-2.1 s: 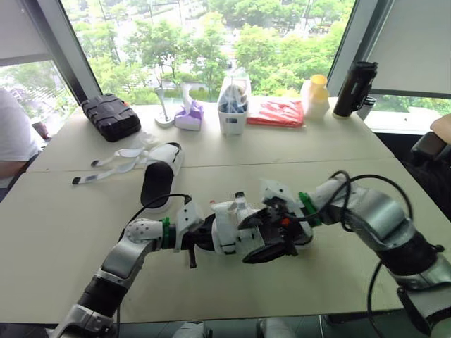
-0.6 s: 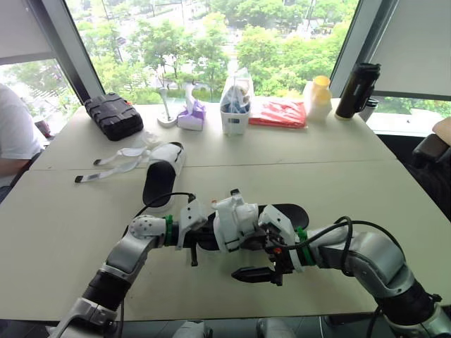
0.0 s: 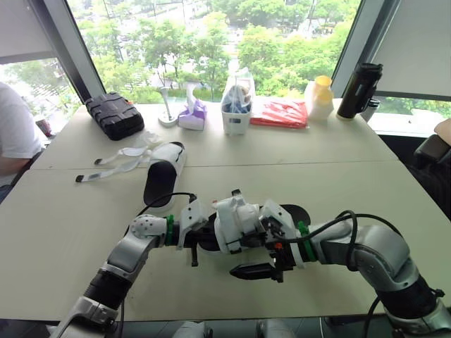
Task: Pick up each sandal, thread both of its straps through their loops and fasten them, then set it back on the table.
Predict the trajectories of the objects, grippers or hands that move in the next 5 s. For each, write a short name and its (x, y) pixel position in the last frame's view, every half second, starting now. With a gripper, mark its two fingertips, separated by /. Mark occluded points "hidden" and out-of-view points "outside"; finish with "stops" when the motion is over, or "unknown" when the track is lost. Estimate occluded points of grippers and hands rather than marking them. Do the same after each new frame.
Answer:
right gripper: (236, 243)/(229, 272) (233, 249)/(230, 262) (237, 269)/(236, 273) (246, 293)/(246, 297) (244, 272)/(245, 276) (231, 225)/(231, 230) (228, 202)/(226, 208) (228, 191)/(225, 198) (230, 197)/(224, 209) (225, 201)/(222, 210) (215, 200)/(216, 204)

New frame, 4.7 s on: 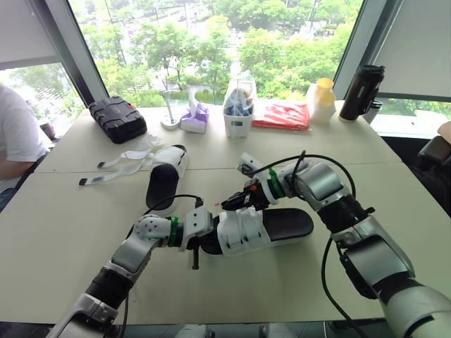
white and black strapped sandal: (255, 230) (254, 230) (252, 229) (249, 229) (249, 229) (247, 229) (243, 228) (240, 228) (244, 224) (265, 180) (275, 169)
white and black strapped sandal: (166, 177) (165, 177) (162, 179) (161, 181) (161, 182) (158, 181) (150, 179) (143, 177) stops
left gripper: (223, 237)/(223, 242) (223, 237)/(223, 242) (221, 237)/(221, 242) (219, 237)/(219, 242) (219, 238)/(219, 242) (217, 237)/(217, 242) (199, 233)/(198, 236) (181, 228)/(180, 230) (178, 226)/(178, 228) (179, 223)/(179, 225) (180, 221)/(180, 223)
right gripper: (221, 204)/(222, 208) (211, 197)/(212, 202) (210, 194)/(212, 199) (215, 197)/(215, 203) (228, 185)/(225, 198) (256, 171)/(253, 189) (248, 186)/(248, 203) (230, 209)/(234, 222) (219, 221)/(224, 221) (245, 159)/(247, 162) (266, 144)/(266, 148)

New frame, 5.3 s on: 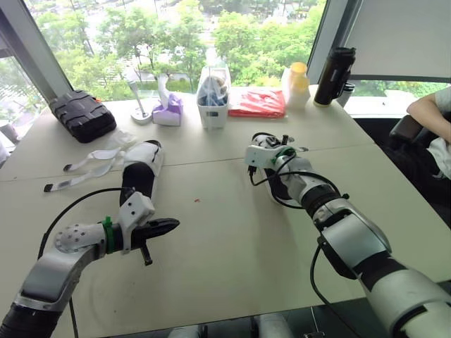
white and black strapped sandal: (276, 168) (276, 168) (280, 169) (283, 170) (284, 169) (285, 170) (287, 168) (285, 169) stops
white and black strapped sandal: (142, 177) (142, 177) (145, 176) (148, 175) (150, 174) (151, 173) (194, 193) (195, 216) (196, 229) stops
left gripper: (180, 222)/(180, 224) (180, 221)/(179, 223) (148, 177)/(152, 188) (126, 141)/(133, 158) (140, 136)/(146, 154) (149, 145)/(151, 150) (209, 168)/(207, 171) (215, 198)/(212, 201) (214, 215)/(209, 221) (203, 211)/(196, 225) (183, 202)/(174, 226)
right gripper: (268, 139)/(268, 151) (272, 146)/(268, 168) (256, 173)/(250, 199) (243, 193)/(235, 223) (244, 192)/(235, 221) (246, 189)/(236, 217) (259, 176)/(249, 202) (262, 173)/(252, 200) (262, 173)/(253, 200) (260, 176)/(250, 203) (254, 180)/(246, 209)

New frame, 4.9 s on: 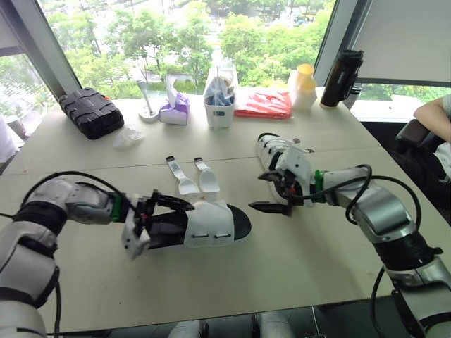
white and black strapped sandal: (194, 226) (194, 226) (190, 226) (189, 226) (187, 226) stops
left gripper: (195, 208)/(185, 228) (165, 195)/(165, 219) (154, 192)/(166, 211) (159, 188)/(168, 202) (165, 184)/(169, 192) (171, 180)/(171, 183) (174, 174)/(174, 177) (177, 167)/(177, 171) (185, 170)/(185, 173) (215, 209)/(214, 211) (188, 237)/(180, 267)
right gripper: (257, 178)/(247, 205) (247, 195)/(242, 216) (240, 215)/(240, 220) (234, 217)/(234, 223) (228, 219)/(228, 225) (221, 222)/(222, 227) stops

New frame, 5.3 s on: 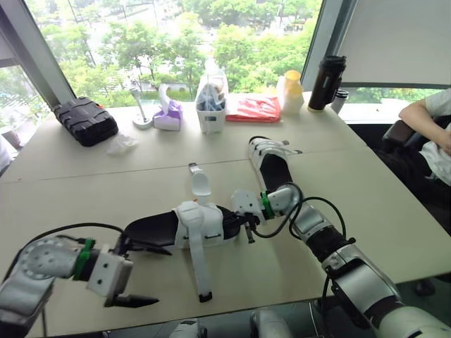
left gripper: (172, 254)/(159, 301) (185, 254)/(197, 268) (210, 268)/(217, 274) (205, 238)/(209, 243) (199, 209)/(201, 211) (194, 208)/(195, 210) (195, 215)/(197, 216) (199, 213)/(201, 215) (198, 206)/(199, 207) stops

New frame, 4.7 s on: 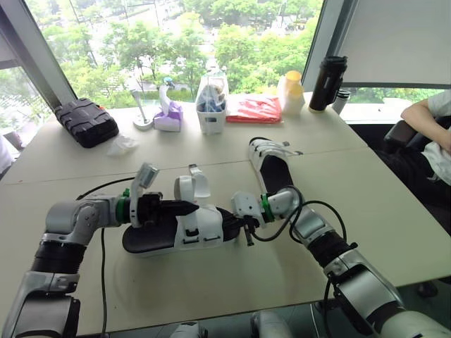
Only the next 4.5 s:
left gripper: (197, 206)/(199, 207) (197, 211)/(199, 213) (196, 215)/(197, 218) (196, 222)/(197, 226) (197, 236)/(197, 242) (183, 243)/(187, 270) (183, 255)/(188, 285) (193, 253)/(199, 275) (200, 273)/(201, 276) (196, 320)/(197, 324)

